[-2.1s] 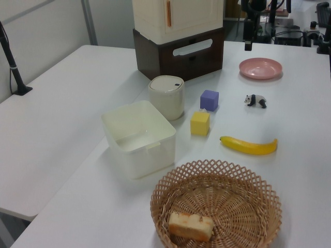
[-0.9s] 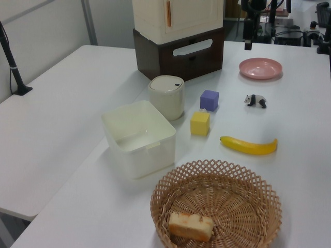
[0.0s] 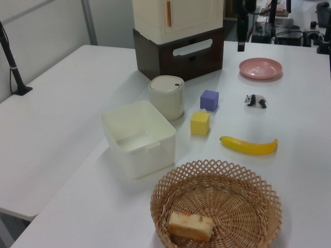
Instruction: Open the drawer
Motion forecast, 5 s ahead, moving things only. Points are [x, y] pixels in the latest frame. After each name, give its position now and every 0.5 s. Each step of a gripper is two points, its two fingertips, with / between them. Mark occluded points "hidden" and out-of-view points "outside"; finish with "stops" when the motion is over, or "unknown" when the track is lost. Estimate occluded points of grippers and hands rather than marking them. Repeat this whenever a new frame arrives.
gripper: [242, 40]/[242, 50] [224, 40]/[227, 51] [206, 52]/[208, 66] [194, 52]/[197, 68] [191, 45]/[196, 62] [196, 45]/[202, 61] [196, 47]/[202, 61] [194, 43]/[199, 56] [195, 49]/[197, 52] stops

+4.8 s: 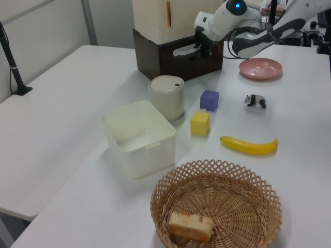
brown drawer with white handle: [192, 48] [194, 50] [197, 51] stops
gripper: [195, 48]/[197, 52] [200, 50]/[201, 54] [204, 53]/[205, 56] [207, 56]/[208, 59] [206, 57]/[208, 60] [202, 52]/[206, 65] [204, 54]/[207, 70] [216, 44]/[216, 58] [235, 37]/[232, 48] [241, 36]/[234, 45] [245, 37]/[240, 48]

